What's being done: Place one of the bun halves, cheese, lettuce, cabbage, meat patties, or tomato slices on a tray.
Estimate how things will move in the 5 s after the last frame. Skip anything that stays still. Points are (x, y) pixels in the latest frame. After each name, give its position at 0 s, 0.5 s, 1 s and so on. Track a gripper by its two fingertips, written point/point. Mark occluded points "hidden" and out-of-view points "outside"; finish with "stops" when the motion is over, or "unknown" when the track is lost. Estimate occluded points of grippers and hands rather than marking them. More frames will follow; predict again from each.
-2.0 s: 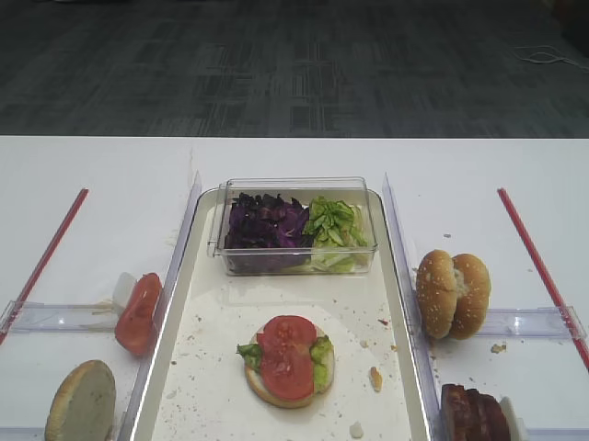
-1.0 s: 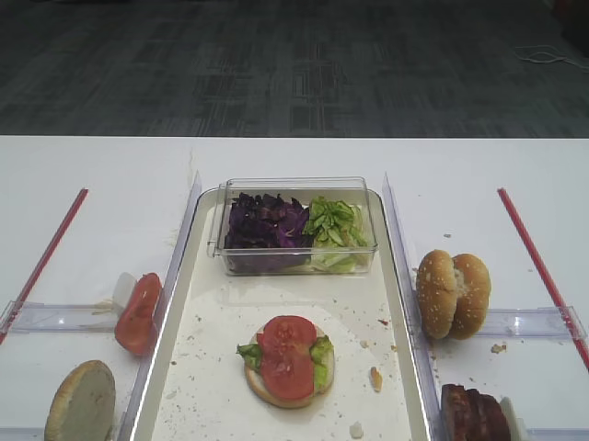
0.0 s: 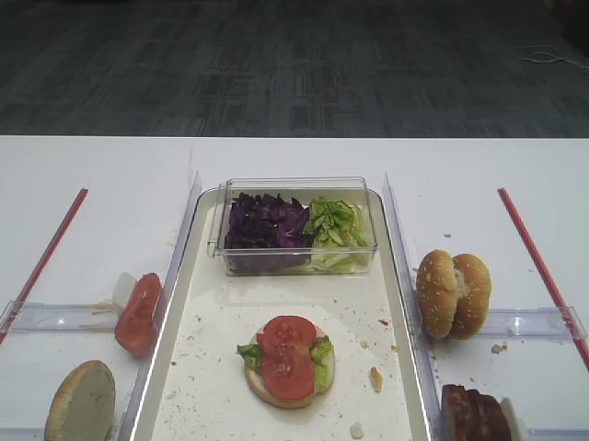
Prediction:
robot's right gripper: outside outside (542, 433)/outside (439, 423)/(492, 417) (430, 438)/(479, 431) (418, 437)/(465, 432) (429, 434)/(474, 428) (440, 434)/(479, 428) (450, 434)/(474, 429) (455, 435)/(468, 432) outside/(467, 438)

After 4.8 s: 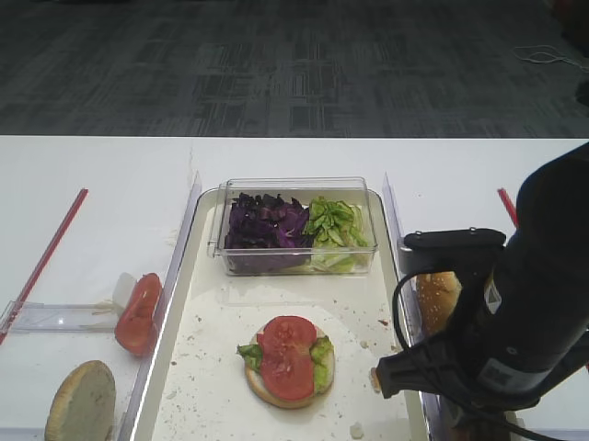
round meat patty slice: (456, 417) (456, 417) (456, 417) (456, 417) (456, 417) (456, 417) (456, 417) (456, 417) (452, 412) (443, 398) (422, 369)
robot's right gripper: (455, 436)/(468, 433) outside/(467, 438) (458, 439)/(471, 436) (452, 427)/(464, 425) (452, 429)/(465, 426) (451, 424)/(464, 421) (452, 424)/(464, 421) (451, 420)/(464, 417) (450, 414)/(463, 411) (450, 411)/(462, 408) (437, 382)/(450, 379)

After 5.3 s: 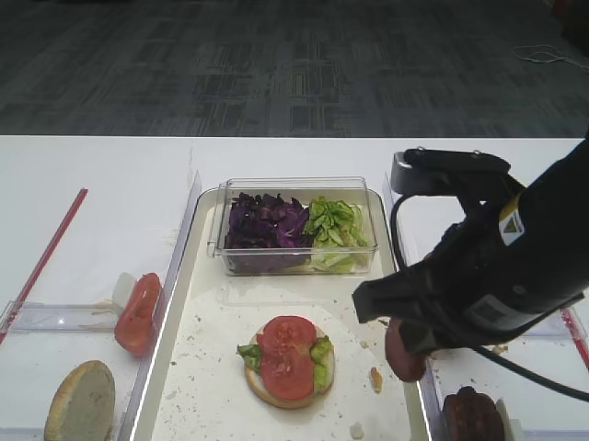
round meat patty slice: (405, 348) (291, 302) (293, 313) (281, 342) (280, 351) (287, 361) (291, 364) stops
robot's right gripper: (411, 357)/(423, 355) (295, 307)/(306, 308) (291, 301)/(300, 305) (281, 338)/(289, 342) (275, 340)/(283, 343) (257, 349)/(310, 366) (258, 350)/(312, 368) (255, 329)/(304, 344) (247, 275)/(297, 293) (247, 255)/(298, 274) (290, 326)/(342, 319)

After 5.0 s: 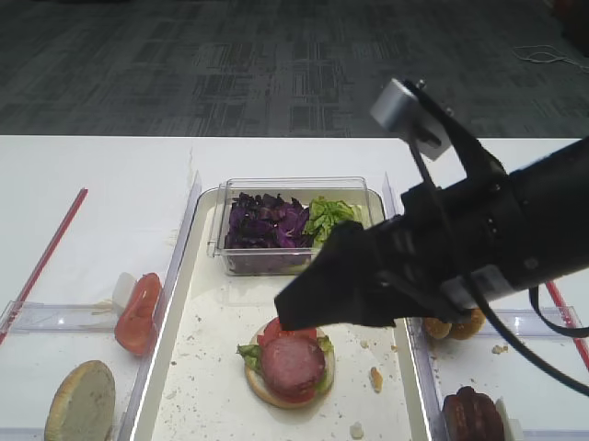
robot's right gripper: (282, 317)/(333, 314) (384, 366)/(438, 344) (419, 338)/(471, 315) (416, 324)/(465, 302) (489, 305)/(544, 294) outside outside outside outside stops

